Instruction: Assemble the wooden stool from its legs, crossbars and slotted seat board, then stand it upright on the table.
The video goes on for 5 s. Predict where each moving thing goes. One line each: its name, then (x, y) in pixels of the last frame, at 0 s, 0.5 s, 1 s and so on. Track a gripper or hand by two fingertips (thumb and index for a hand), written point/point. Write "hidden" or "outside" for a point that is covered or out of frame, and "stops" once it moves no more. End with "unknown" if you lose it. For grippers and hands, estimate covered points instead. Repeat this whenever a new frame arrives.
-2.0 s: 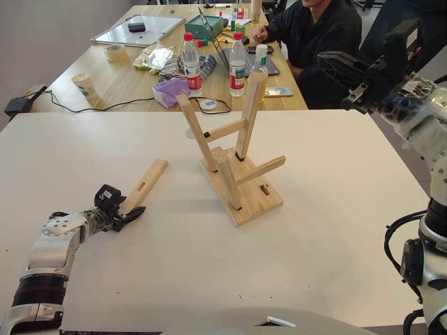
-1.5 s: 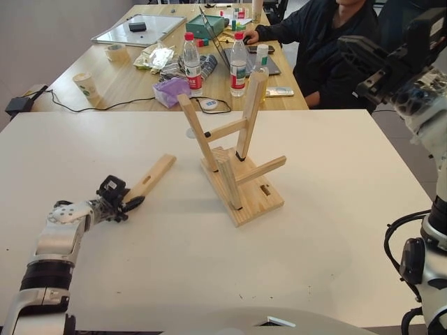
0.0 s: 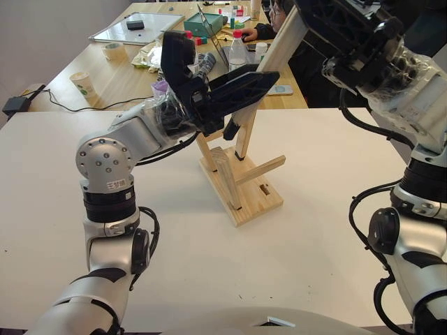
wooden stool leg with black tip: (269, 66) (265, 62) (276, 67) (339, 89) (338, 117) (324, 127) (302, 138) (289, 157) (277, 184) (263, 206) (263, 199)
wooden stool seat with legs and crossbars: (232, 157) (232, 157) (232, 157) (232, 157) (228, 154) (223, 148) (222, 146) (221, 147) (210, 161) (198, 178) (202, 174)
left gripper: (279, 75)/(262, 66) (272, 68)/(255, 59) (266, 77)/(251, 63) (248, 129)/(241, 95) (236, 186)/(235, 146) (200, 204)/(205, 170) (186, 203)/(188, 176) (190, 200)/(188, 175) (185, 203)/(184, 179) (177, 208)/(178, 184) (180, 208)/(179, 185)
right gripper: (293, 0)/(307, 0) (290, 0)/(305, 0) (297, 13)/(312, 13) (326, 80)/(340, 79) (322, 115)/(334, 112) (308, 126)/(320, 122) (288, 136)/(299, 132) (274, 158)/(285, 150) (261, 190)/(268, 177) (247, 215)/(251, 198) (247, 211)/(250, 192)
human hand: (244, 40)/(238, 34) (245, 40)/(239, 34) (249, 32)/(243, 32) (255, 36)/(250, 38) (256, 40)/(251, 42) (255, 40)/(250, 42) (254, 38)/(249, 40) (255, 40)/(250, 42) stops

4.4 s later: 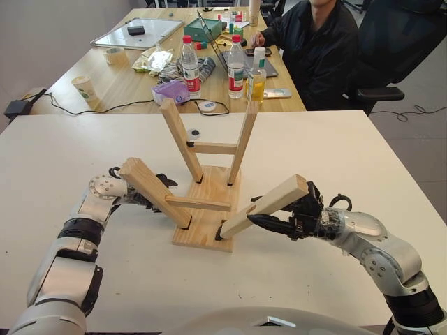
wooden stool leg with black tip: (263, 207) (263, 200) (263, 196) (255, 191) (251, 191) (247, 191) (243, 191) (239, 189) stops
wooden stool seat with legs and crossbars: (198, 179) (201, 174) (204, 174) (205, 174) (205, 174) (204, 174) (201, 172) (198, 170) stops
left gripper: (177, 208)/(178, 184) (179, 208)/(178, 185) (184, 209)/(183, 186) (185, 210)/(184, 187) (185, 210)/(184, 187) (184, 210)/(182, 188) (193, 169)/(190, 134) (213, 108)/(211, 54) (209, 202)/(219, 170) (209, 196)/(215, 177) (209, 193)/(212, 185)
right gripper: (247, 216)/(251, 200) (247, 211)/(251, 192) (248, 210)/(249, 190) (243, 206)/(243, 186) (238, 205)/(239, 186) (234, 207)/(236, 188) (231, 206)/(233, 187) (227, 204)/(229, 186) stops

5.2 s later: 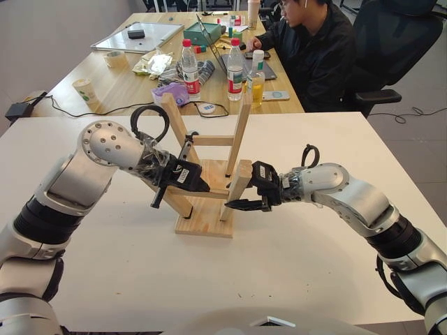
wooden stool leg with black tip: (236, 190) (236, 190) (236, 190) (233, 189) (229, 187) (232, 188) (233, 188) (254, 189) (251, 190) (247, 192) (248, 194)
wooden stool seat with legs and crossbars: (196, 170) (196, 170) (196, 170) (195, 170) (194, 169) (195, 167) (195, 166) (208, 169) (205, 171) stops
left gripper: (209, 191)/(210, 188) (209, 191)/(210, 187) (208, 189)/(210, 186) (209, 186)/(210, 183) (210, 183)/(211, 180) (187, 93)/(186, 88) (149, 159)/(148, 155) (181, 198)/(180, 193) (171, 117)/(169, 112) (175, 95)/(173, 90) (167, 110)/(165, 106)
right gripper: (224, 204)/(226, 186) (224, 204)/(226, 186) (224, 204)/(226, 186) (221, 203)/(224, 185) (218, 202)/(221, 184) (241, 212)/(247, 194) (274, 195)/(293, 185) (258, 198)/(277, 182) (265, 126)/(289, 100) (263, 110)/(287, 76) (258, 182)/(272, 150)
human hand: (254, 48)/(249, 52) (255, 48)/(251, 52) (257, 47)/(253, 50) (255, 48)/(251, 51) (253, 49)/(249, 52) (256, 41)/(251, 44) (258, 40)/(253, 42) (255, 44)/(250, 47) (253, 41)/(249, 45) (255, 42)/(251, 46) (258, 45)/(254, 48)

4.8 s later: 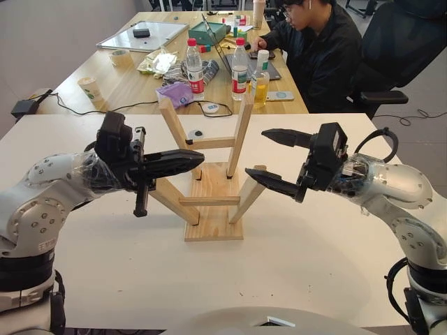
wooden stool leg with black tip: (249, 194) (248, 193) (248, 193) (248, 193) (288, 183) (299, 238) (305, 223) (305, 223) (303, 213) (288, 175) (279, 151)
wooden stool seat with legs and crossbars: (204, 172) (203, 172) (203, 172) (203, 172) (231, 174) (230, 214) (234, 209) (234, 208) (237, 205) (242, 196) (242, 181)
left gripper: (205, 159)/(203, 155) (111, 36)/(108, 31) (152, 160)/(152, 157) (157, 158)/(156, 155) (154, 161)/(152, 158) (186, 161)/(184, 158) (160, 227)/(159, 224) (196, 257)/(193, 241) (213, 254)/(202, 228) (213, 213)/(205, 204) (207, 171)/(203, 176)
right gripper: (245, 170)/(261, 133) (278, 200)/(288, 175) (237, 227)/(253, 207) (221, 212)/(239, 200) (260, 209)/(271, 196) (266, 215)/(271, 200) (311, 234)/(319, 216) (288, 245)/(296, 222) (276, 238)/(278, 216) (274, 208)/(280, 201) (276, 166)/(281, 174)
human hand: (259, 47)/(254, 51) (257, 41)/(253, 45) (260, 40)/(256, 42) (257, 40)/(253, 43) (261, 39)/(256, 41) (259, 38)/(255, 40) (258, 40)/(254, 43) (259, 43)/(255, 45) (259, 42)/(254, 45) (257, 39)/(252, 41) (254, 37)/(249, 39)

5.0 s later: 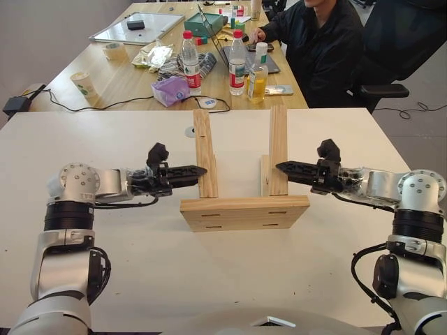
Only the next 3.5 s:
wooden stool leg with black tip: (279, 151) (279, 151) (279, 151) (283, 130) (275, 109) (216, 89) (209, 89) (203, 89)
wooden stool seat with legs and crossbars: (242, 181) (242, 181) (242, 181) (247, 161) (243, 138) (203, 101) (194, 101) (177, 98)
left gripper: (207, 171)/(203, 176) (163, 209)/(158, 191) (200, 232)/(196, 209) (205, 191)/(196, 178) (203, 144)/(192, 141) (176, 69)/(170, 82) (157, 54)/(144, 82) (107, 68)/(67, 75)
right gripper: (276, 166)/(281, 174) (322, 225)/(330, 207) (287, 230)/(293, 205) (293, 191)/(303, 176) (300, 149)/(310, 145) (311, 93)/(312, 104) (331, 79)/(335, 101) (332, 96)/(358, 103)
human hand: (254, 37)/(249, 39) (244, 31)/(237, 30) (246, 44)/(241, 39) (247, 39)/(242, 35) (247, 35)/(242, 32) (245, 39)/(240, 36) (248, 39)/(242, 36) (249, 40)/(242, 37)

